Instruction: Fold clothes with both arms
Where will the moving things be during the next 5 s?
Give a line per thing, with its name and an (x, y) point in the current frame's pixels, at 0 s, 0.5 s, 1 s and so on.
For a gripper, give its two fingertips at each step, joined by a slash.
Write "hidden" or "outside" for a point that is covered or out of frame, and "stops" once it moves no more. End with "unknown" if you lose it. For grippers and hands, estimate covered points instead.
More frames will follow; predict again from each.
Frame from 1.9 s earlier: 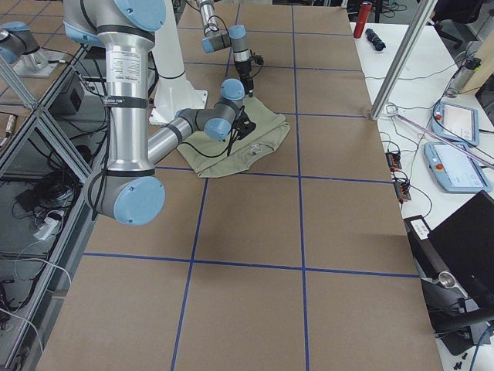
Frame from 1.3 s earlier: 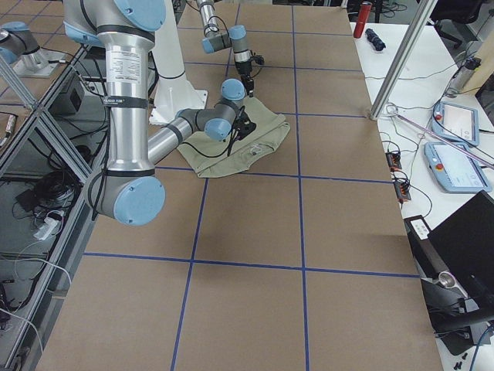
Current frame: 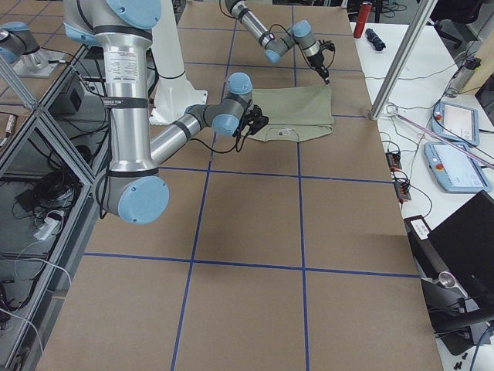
robot's left gripper: (328, 84)/(328, 84) (336, 82)/(337, 83) (326, 75)/(330, 76) (317, 63)/(320, 63) (315, 61)/(318, 62) stops
robot's right gripper: (256, 124)/(240, 136) (267, 121)/(252, 134) (272, 114)/(259, 128) (257, 107)/(252, 120) (249, 105)/(250, 116) (251, 107)/(253, 117) (248, 112)/(250, 121) (246, 119)/(248, 128) (243, 134)/(246, 144) (253, 123)/(256, 133) (272, 105)/(275, 115)

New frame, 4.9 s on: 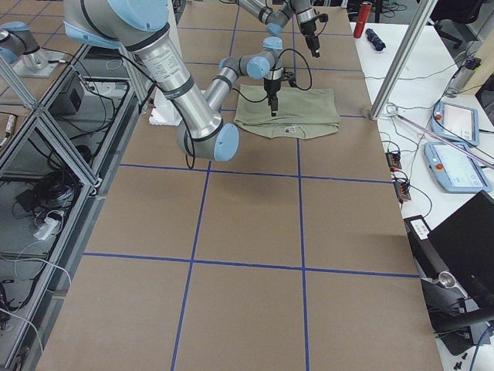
robot's left gripper: (314, 58)/(317, 59) (314, 57)/(317, 58) (314, 57)/(317, 58) (314, 57)/(317, 58) (314, 56)/(317, 56) (310, 52)/(313, 52) (302, 47)/(305, 47) (299, 50)/(301, 49) (295, 53)/(297, 52) (293, 51)/(296, 50) (292, 50)/(294, 49)
robot's right gripper: (270, 107)/(273, 117) (282, 106)/(284, 116) (288, 116)/(291, 125) (290, 122)/(293, 131) (293, 138)/(297, 148) (302, 124)/(305, 134) (310, 116)/(312, 127) (291, 108)/(286, 121) (263, 114)/(253, 126) (248, 116)/(236, 127) (246, 118)/(234, 128)

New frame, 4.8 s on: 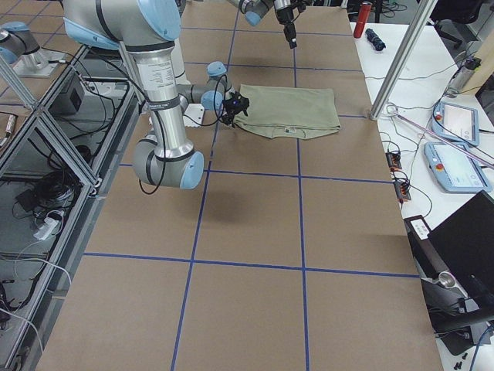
olive green shirt: (287, 111) (287, 111) (287, 111) (286, 112) (285, 112) (285, 112) (285, 112) (285, 112) (285, 112) (280, 111) (275, 111)
robot's left gripper: (292, 50)/(295, 49) (291, 49)/(293, 48) (290, 49)/(293, 48) (287, 52)/(289, 51) (258, 77)/(261, 77) (238, 85)/(242, 87) (236, 87)/(240, 90) (234, 89)/(237, 92) (235, 91)/(236, 91) (235, 90)/(236, 90) (230, 82)/(230, 82)
robot's right gripper: (246, 116)/(234, 127) (245, 119)/(234, 129) (242, 123)/(238, 126) (241, 121)/(240, 121) (239, 121)/(238, 121) (237, 122)/(237, 122) (237, 122)/(237, 122) (237, 122)/(237, 122) (237, 122)/(237, 122) (236, 122)/(236, 122) (230, 118)/(229, 118)

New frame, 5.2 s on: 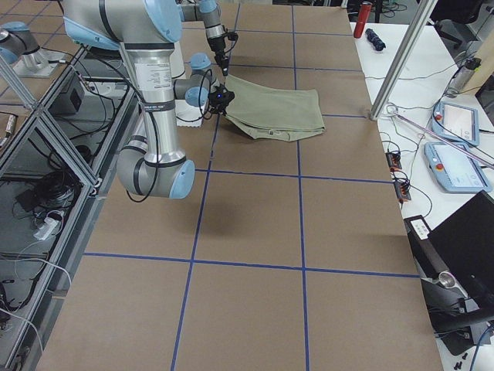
olive green shirt: (273, 111) (276, 112) (280, 113) (285, 114) (289, 115) (292, 115) stops
robot's left gripper: (226, 78)/(226, 78) (228, 74)/(228, 74) (249, 70)/(249, 70) (277, 72)/(277, 72) (288, 75)/(288, 75) (297, 77)/(297, 77) (305, 81)/(306, 81) (317, 72)/(319, 75) (311, 59)/(312, 62) (303, 29)/(301, 33) outside/(297, 4)
robot's right gripper: (226, 115)/(225, 115) (230, 109)/(229, 109) (250, 106)/(250, 106) (277, 111)/(277, 111) (295, 116)/(294, 116) (305, 119)/(304, 119) (313, 127)/(312, 128) (334, 135)/(329, 146) (339, 156)/(334, 173) (334, 198)/(335, 220) (319, 224)/(324, 252)

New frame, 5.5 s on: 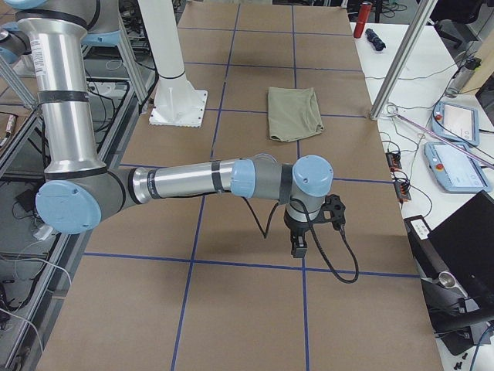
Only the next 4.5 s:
robot's right gripper: (292, 224)/(296, 252) (287, 227)/(291, 256) (286, 230)/(288, 258) stops

